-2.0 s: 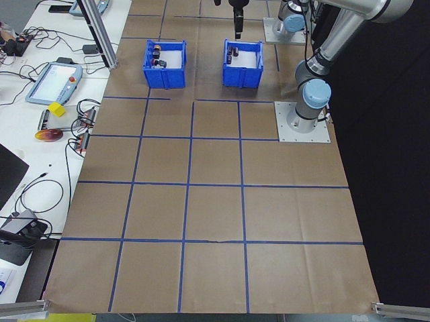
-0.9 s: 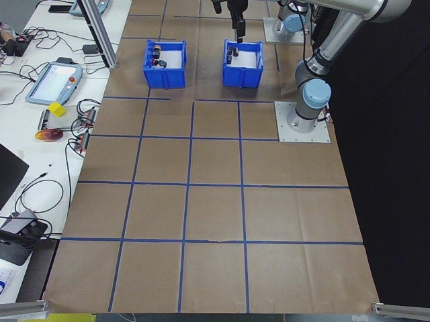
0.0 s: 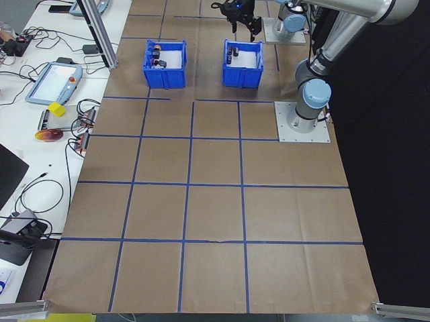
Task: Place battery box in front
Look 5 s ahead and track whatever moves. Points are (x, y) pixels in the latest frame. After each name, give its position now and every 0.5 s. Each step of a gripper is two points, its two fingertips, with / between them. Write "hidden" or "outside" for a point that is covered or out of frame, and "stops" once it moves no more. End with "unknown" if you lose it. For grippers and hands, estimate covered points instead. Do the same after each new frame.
blue bin with push buttons: (165, 64) (165, 64) (165, 64) (165, 64) (165, 64) (165, 64) (165, 63) (165, 61) (165, 57) (168, 39) (171, 21)
blue bin with dark batteries: (243, 64) (243, 64) (243, 64) (243, 64) (243, 64) (243, 64) (243, 64) (243, 64) (241, 64) (232, 63) (223, 62)
left gripper: outside outside outside (177, 23)/(194, 27) (176, 37)/(193, 40) (176, 52)/(193, 53) (176, 59)/(191, 59) (179, 57)/(188, 57) (181, 55)/(185, 56) outside outside
right gripper: (252, 42)/(234, 33) (266, 47)/(246, 42) (275, 52)/(255, 50) (279, 57)/(259, 57) (276, 57)/(257, 57) (273, 57)/(255, 57) (269, 58)/(254, 58) (265, 61)/(255, 61) (260, 63)/(256, 63) (252, 60)/(247, 60) (244, 58)/(239, 58)

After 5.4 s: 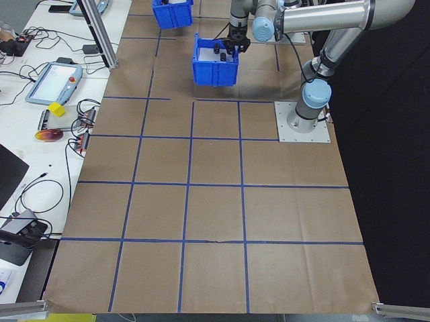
blue bin with push buttons: (173, 7) hidden hidden hidden (205, 1) hidden hidden hidden (225, 41) (229, 48) (232, 54)
blue bin with dark batteries: (216, 61) (190, 56) (165, 51) (164, 54) (165, 57) stops
left gripper: outside outside outside outside outside outside outside outside (240, 37)/(245, 38) (242, 43)/(249, 44) (242, 47)/(251, 48)
right gripper: (237, 56)/(233, 56) (211, 51)/(207, 51) (185, 46)/(180, 46) (182, 49)/(177, 48) (180, 51)/(174, 51) (189, 47)/(172, 46) (202, 49)/(191, 45) (215, 51)/(211, 45) (223, 51)/(223, 44) (226, 50)/(227, 42) (229, 48)/(230, 41)

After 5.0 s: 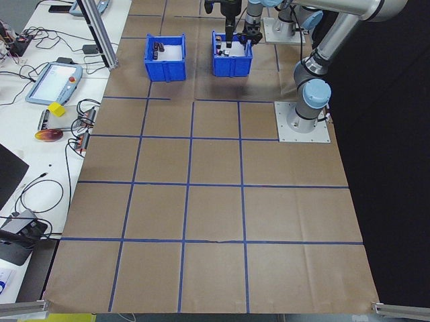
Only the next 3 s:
left gripper: (243, 48)/(252, 50) (234, 34)/(247, 37) (225, 21)/(241, 25) outside outside outside outside

